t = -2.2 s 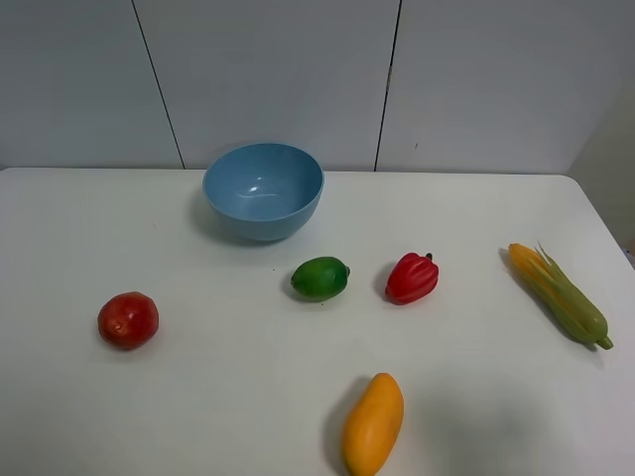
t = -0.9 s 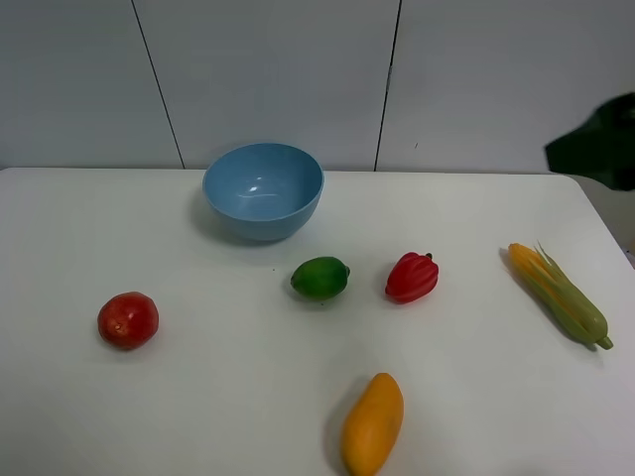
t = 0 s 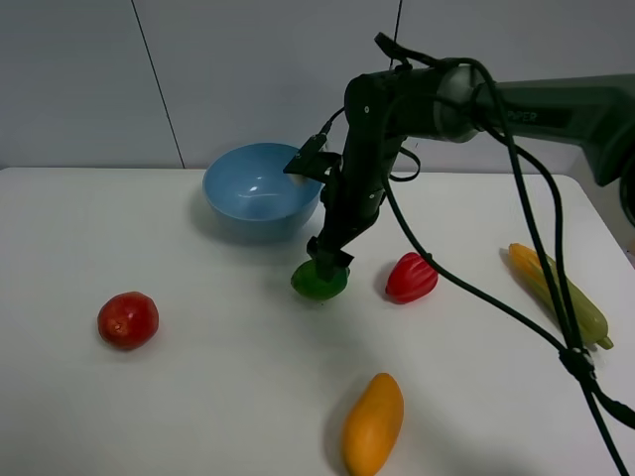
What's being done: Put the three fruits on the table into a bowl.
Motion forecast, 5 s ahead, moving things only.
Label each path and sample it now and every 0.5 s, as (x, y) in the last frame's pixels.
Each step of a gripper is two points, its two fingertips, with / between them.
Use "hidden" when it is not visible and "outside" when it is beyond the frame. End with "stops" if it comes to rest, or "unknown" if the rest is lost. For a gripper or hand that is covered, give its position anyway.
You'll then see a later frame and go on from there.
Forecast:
green lime: (320, 279) (320, 279) (320, 279) (274, 219) (257, 182) (256, 176) (261, 193) (270, 203) hidden hidden (282, 201)
black robot gripper: (325, 279)/(347, 234) (312, 300)/(333, 256) (309, 305)/(328, 263) (257, 242)/(283, 209) (237, 200)/(270, 175) (240, 185)/(280, 163) (241, 177)/(290, 151) (199, 187)/(255, 158) (135, 274)/(188, 238) (100, 315)/(151, 275) (101, 332)/(151, 291)

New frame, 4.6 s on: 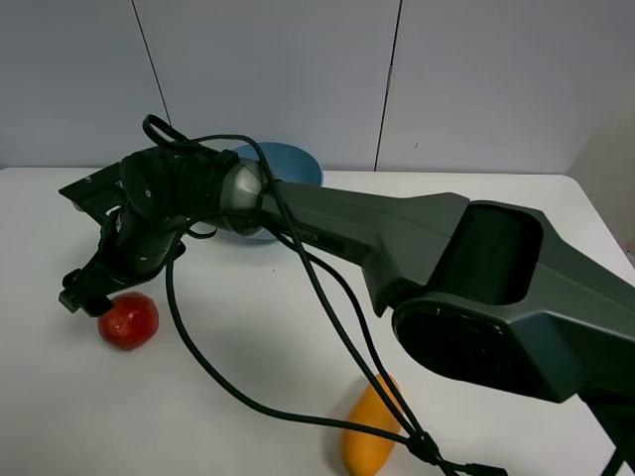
red pomegranate: (128, 320) (128, 320) (131, 318) (129, 287) (176, 204) (247, 156) (244, 178) (242, 199) (245, 202) stops
black robot gripper: (98, 314)/(150, 275) (101, 336)/(152, 296) (108, 336)/(151, 300) (108, 304)/(148, 273) (154, 217)/(198, 191) (226, 139)/(273, 119) (222, 107)/(279, 88) (222, 82)/(288, 64) (301, 235)/(372, 221) (378, 383)/(453, 373) (366, 399)/(444, 395)

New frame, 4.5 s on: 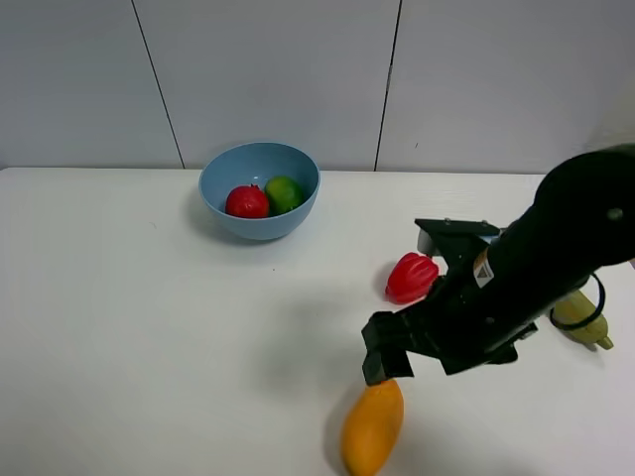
orange-yellow mango: (373, 425) (373, 425) (373, 425) (373, 425) (384, 426) (395, 426) (405, 426) (411, 425) (418, 423) (418, 423) (411, 398)
black robot gripper: (378, 383)/(453, 372) (367, 398)/(444, 394) (356, 414)/(434, 417) (345, 430)/(425, 439) (357, 436)/(438, 444) (369, 440)/(446, 446) (380, 443)/(447, 446) (387, 438)/(465, 433) (391, 443)/(468, 437) (391, 441)/(458, 436) (384, 414)/(443, 410)

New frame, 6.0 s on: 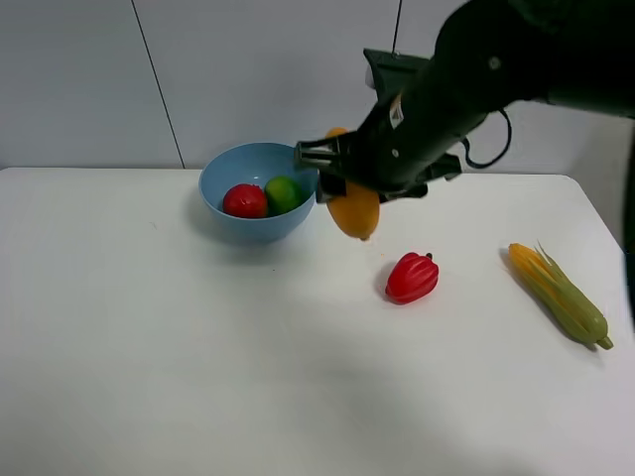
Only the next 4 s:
orange-yellow mango: (350, 185) (291, 144) (276, 186) (280, 205) stops
black robot gripper: (323, 201)/(383, 200) (268, 159)/(315, 152) (252, 175)/(298, 161) (241, 113)/(302, 96) outside outside outside outside outside

